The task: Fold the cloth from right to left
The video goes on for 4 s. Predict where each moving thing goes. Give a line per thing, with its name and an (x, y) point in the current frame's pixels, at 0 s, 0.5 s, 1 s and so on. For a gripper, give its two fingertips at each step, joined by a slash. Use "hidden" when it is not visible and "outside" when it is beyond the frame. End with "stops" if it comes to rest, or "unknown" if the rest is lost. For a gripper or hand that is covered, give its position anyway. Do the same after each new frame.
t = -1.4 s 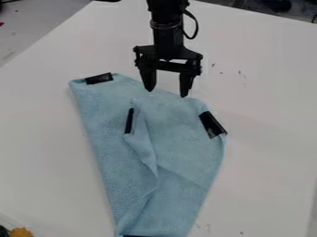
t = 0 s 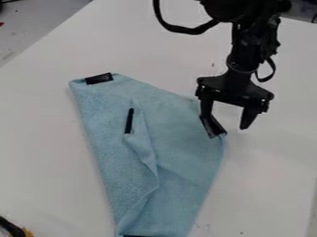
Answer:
light blue cloth: (151, 147) (152, 147) (153, 147) (154, 146) (151, 146) (144, 149) stops
black robot gripper: (205, 119)/(242, 129) (206, 124)/(236, 131) (207, 129)/(229, 132) (210, 125)/(222, 126) (194, 117)/(203, 116) (156, 121)/(166, 120) (132, 123)/(151, 123) (112, 125)/(141, 126) (92, 127)/(132, 129)

